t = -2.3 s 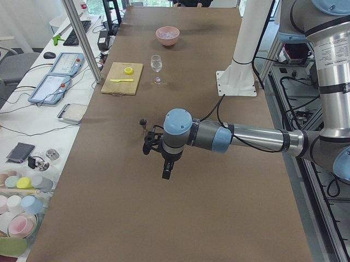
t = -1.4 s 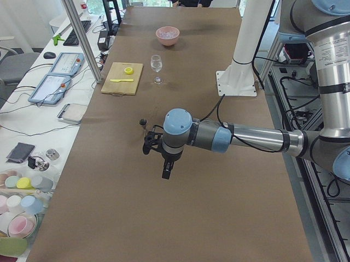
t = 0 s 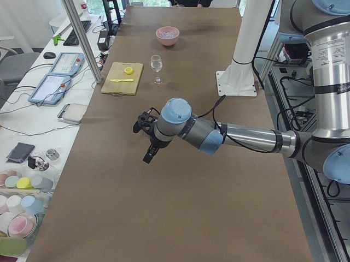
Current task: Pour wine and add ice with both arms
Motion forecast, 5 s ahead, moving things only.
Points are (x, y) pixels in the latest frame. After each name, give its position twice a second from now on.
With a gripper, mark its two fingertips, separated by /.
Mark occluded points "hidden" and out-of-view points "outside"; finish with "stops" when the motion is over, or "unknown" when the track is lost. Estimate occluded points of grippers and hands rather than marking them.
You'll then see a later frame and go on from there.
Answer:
robot's left gripper: (146, 159)/(157, 143) (133, 144)/(146, 130) (133, 126)/(146, 114) (138, 107)/(149, 93) (140, 102)/(148, 89) (147, 99)/(151, 88) (151, 99)/(152, 89) (149, 104)/(146, 94) (146, 113)/(140, 103) (144, 122)/(139, 112) (143, 126)/(138, 116)

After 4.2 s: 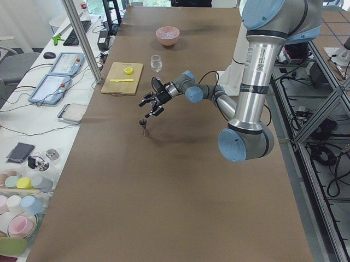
steel jigger: (144, 127) (144, 127) (144, 127) (144, 127) (144, 127) (144, 125) (144, 120) (144, 114) (149, 106) (157, 96) (161, 90)
robot's left gripper: (145, 117)/(140, 107) (143, 125)/(138, 115) (143, 128)/(138, 118) (143, 132)/(138, 122) (143, 134)/(139, 124) (142, 134)/(139, 128) (140, 132)/(139, 129) (140, 122)/(139, 118) (142, 109)/(143, 106) (153, 96)/(155, 93) (157, 90)/(161, 88)

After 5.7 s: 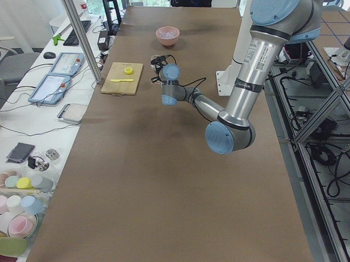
robot's left gripper: (158, 78)/(161, 77) (158, 70)/(162, 68) (160, 66)/(164, 65) (161, 64)/(165, 63) (160, 64)/(163, 63) (159, 64)/(162, 63) (157, 64)/(161, 64) (158, 65)/(161, 65) (158, 65)/(162, 64) (157, 66)/(161, 65) (155, 65)/(158, 65)

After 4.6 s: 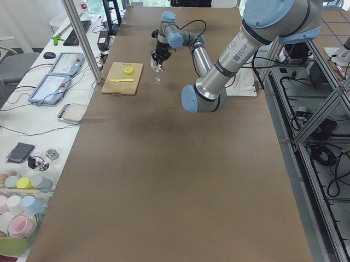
steel jigger: (159, 62) (157, 61) (156, 60) (156, 60) (154, 60) (154, 60) (155, 59) (156, 59) (156, 58) (152, 62) (145, 69)
robot's left gripper: (157, 66)/(161, 65) (155, 66)/(158, 66) (153, 66)/(156, 66) (153, 64)/(157, 65) (151, 64)/(154, 65) (150, 62)/(154, 64) (152, 62)/(155, 64) (152, 61)/(155, 63) (152, 60)/(155, 62) (151, 62)/(155, 63) (143, 67)/(147, 68)

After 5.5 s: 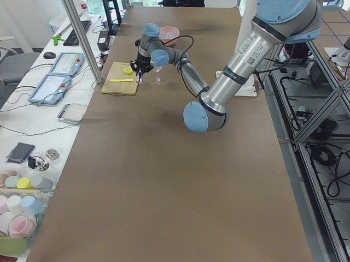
steel jigger: (139, 75) (144, 79) (147, 85) (148, 97) (149, 107) (148, 116) (147, 125) (146, 132) stops
robot's left gripper: (137, 76)/(141, 76) (142, 80)/(146, 79) (143, 83)/(146, 81) (144, 93)/(145, 90) (145, 112)/(145, 108) (141, 122)/(141, 118) (140, 134)/(140, 131) (141, 136)/(141, 132) (142, 134)/(142, 129) (143, 134)/(144, 122) (139, 132)/(141, 119)

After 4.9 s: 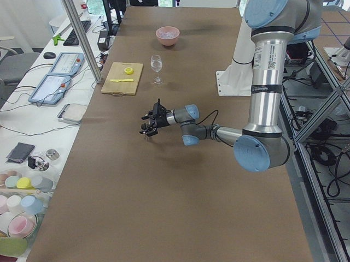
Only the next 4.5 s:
robot's left gripper: (140, 132)/(142, 119) (136, 132)/(141, 119) (129, 144)/(139, 130) (129, 160)/(144, 147) (147, 192)/(157, 174) (162, 187)/(165, 167) (162, 185)/(165, 165) stops
robot's right gripper: (179, 6)/(177, 1) (179, 6)/(177, 1) (179, 6)/(177, 1) (178, 5)/(177, 0) (178, 5)/(176, 0) (175, 4)/outside (172, 12)/(173, 7) (169, 27)/(171, 20) (168, 35)/(170, 28) (168, 37)/(169, 32)

